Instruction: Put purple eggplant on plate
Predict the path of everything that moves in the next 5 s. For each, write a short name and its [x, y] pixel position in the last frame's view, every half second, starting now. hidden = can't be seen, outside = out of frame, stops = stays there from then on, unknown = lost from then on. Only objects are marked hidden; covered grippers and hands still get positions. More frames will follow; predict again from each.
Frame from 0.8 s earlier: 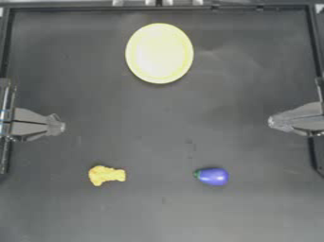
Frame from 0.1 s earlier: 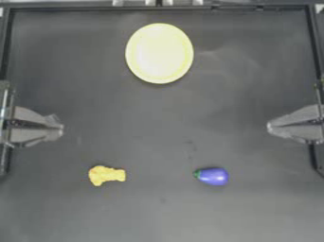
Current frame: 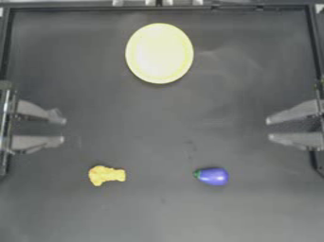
purple eggplant: [212, 176] [212, 176] [212, 176] [212, 176] [212, 176] [212, 176] [211, 176] hidden [194, 118] [186, 88] [168, 58]
robot's left gripper: [46, 133] [49, 133] [51, 130] [52, 128] [53, 128] [53, 128] [53, 128] [53, 129] [53, 129] [57, 130] [58, 131]
robot's right gripper: [277, 131] [272, 129] [254, 141] [234, 156] [220, 172] [215, 176] [212, 177] [212, 176] [205, 135] [194, 78] [173, 46]

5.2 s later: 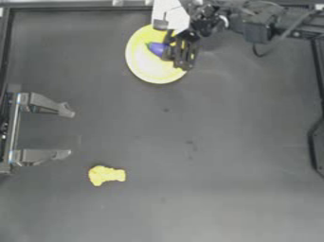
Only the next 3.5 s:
purple eggplant: [161, 51] [160, 47] [158, 47] [156, 47] [155, 46] stops
robot's right gripper: [169, 44] [163, 44] [161, 46] [159, 46] [160, 39] [180, 71] [196, 98] [209, 116]

